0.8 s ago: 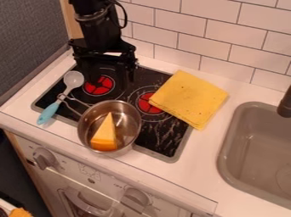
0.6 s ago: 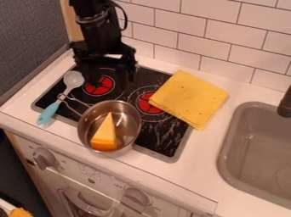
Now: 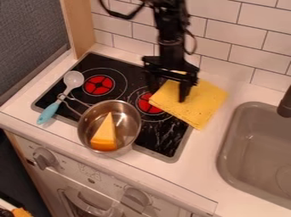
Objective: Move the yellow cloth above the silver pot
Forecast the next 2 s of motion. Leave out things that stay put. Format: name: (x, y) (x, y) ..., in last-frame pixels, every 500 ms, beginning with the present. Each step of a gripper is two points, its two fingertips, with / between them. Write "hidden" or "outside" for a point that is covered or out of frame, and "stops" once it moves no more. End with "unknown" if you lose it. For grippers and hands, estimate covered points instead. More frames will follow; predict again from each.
yellow cloth: (189, 99) (191, 97) (168, 89) (144, 81) (130, 77)
black robot gripper: (153, 93)/(182, 101) (157, 89)/(186, 99) (135, 81)/(162, 91) (112, 74)/(138, 83) (98, 69)/(123, 77)

